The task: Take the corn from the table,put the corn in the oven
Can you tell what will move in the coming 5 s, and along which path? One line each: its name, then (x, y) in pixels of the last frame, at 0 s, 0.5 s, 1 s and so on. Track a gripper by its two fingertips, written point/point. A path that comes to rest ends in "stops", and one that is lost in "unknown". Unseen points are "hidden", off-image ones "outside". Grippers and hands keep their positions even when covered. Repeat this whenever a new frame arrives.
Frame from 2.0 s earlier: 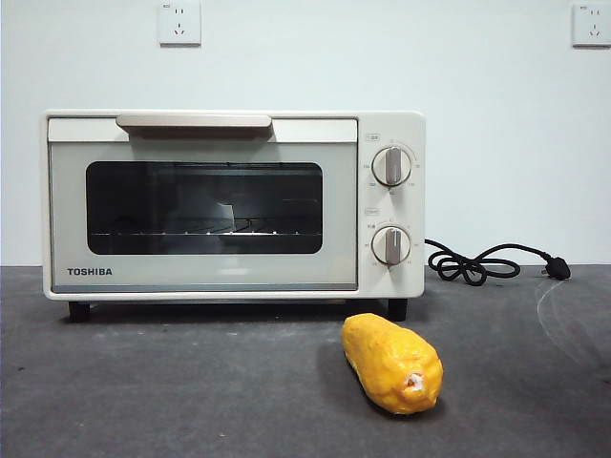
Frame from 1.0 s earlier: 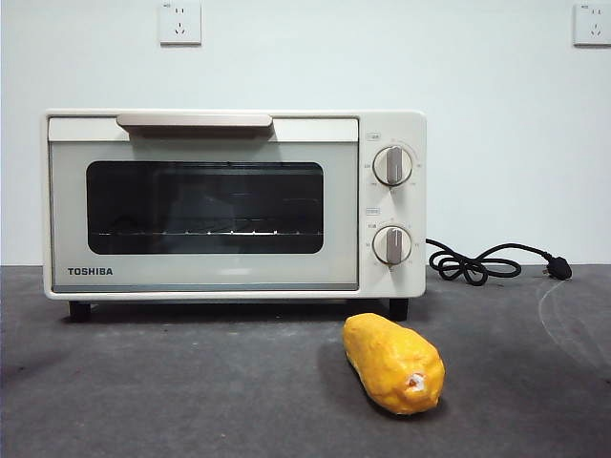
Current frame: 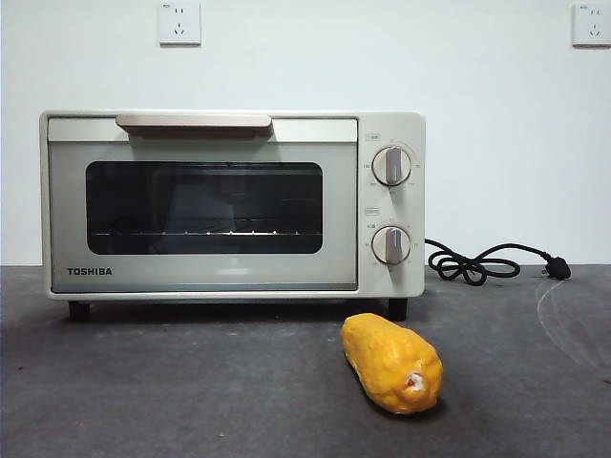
yellow corn cob: (392, 364) (392, 364) (392, 364) (392, 364) (390, 359) (365, 283) (331, 31) hidden hidden hidden hidden
oven door with glass window: (203, 203) (203, 203) (203, 203) (203, 203) (203, 203) (203, 203) (203, 203) (203, 203) (203, 203) (200, 211) (190, 283)
left gripper: outside outside outside outside outside outside (157, 23)/(154, 24) (193, 65)/(189, 67) (197, 107)/(192, 108) (192, 115)/(187, 116) (218, 127)/(211, 128)
right gripper: outside (394, 2)/(452, 37) (313, 97)/(419, 169) (315, 278)/(432, 299) (326, 364)/(433, 366) (326, 316)/(384, 301) outside outside outside outside outside

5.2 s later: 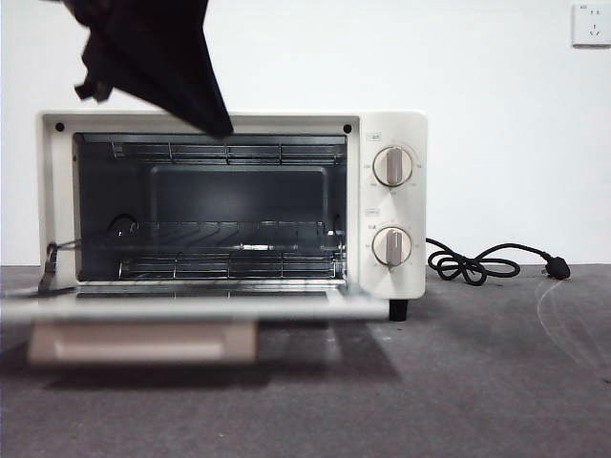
yellow corn cob: hidden hidden hidden (128, 82) (171, 176) (205, 192) (225, 200) (210, 220) stops
right gripper: outside outside outside (97, 84)/(150, 73) (156, 192)/(183, 170) (192, 206)/(212, 184) (213, 216)/(229, 194) (197, 224)/(221, 195) (180, 224)/(212, 193) (145, 225)/(183, 188) (123, 191)/(164, 154)

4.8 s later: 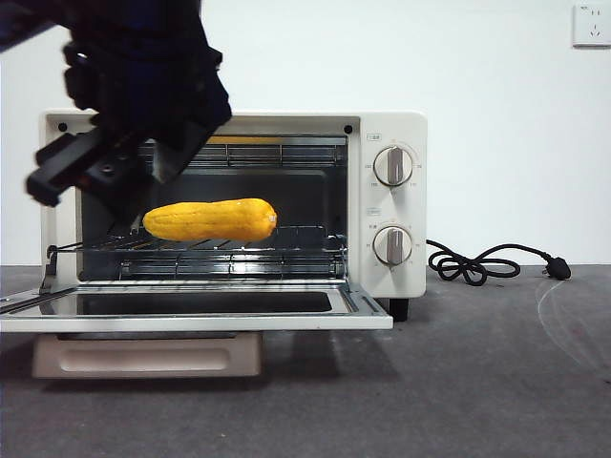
yellow corn cob: (211, 220) (211, 220) (211, 220) (211, 220) (211, 220) (211, 220) (211, 220) (216, 216) hidden (230, 213) (230, 213)
oven door with glass window: (186, 325) (186, 325) (186, 325) (186, 325) (186, 325) (186, 325) (187, 324) (191, 311) (199, 229) (206, 202) (205, 203)
left gripper: outside outside outside outside outside outside outside outside (26, 270)/(27, 266) (44, 223)/(46, 219) (58, 197)/(60, 193)
right gripper: (126, 223)/(163, 181) (120, 152)/(165, 121) outside outside outside outside outside outside outside outside outside

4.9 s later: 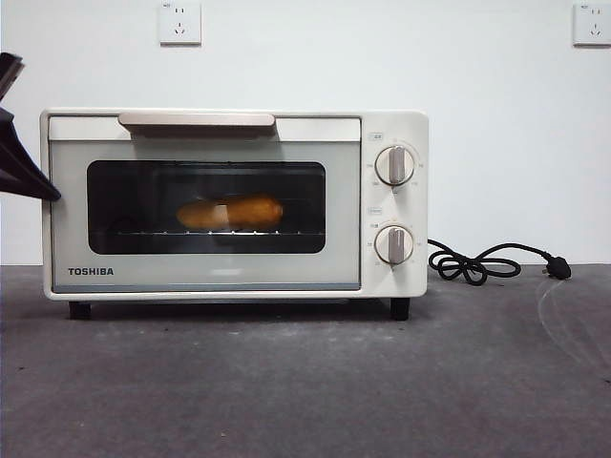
left gripper: (57, 198)/(59, 195) (61, 184)/(63, 180) (82, 65)/(84, 61) outside outside outside outside outside outside outside outside

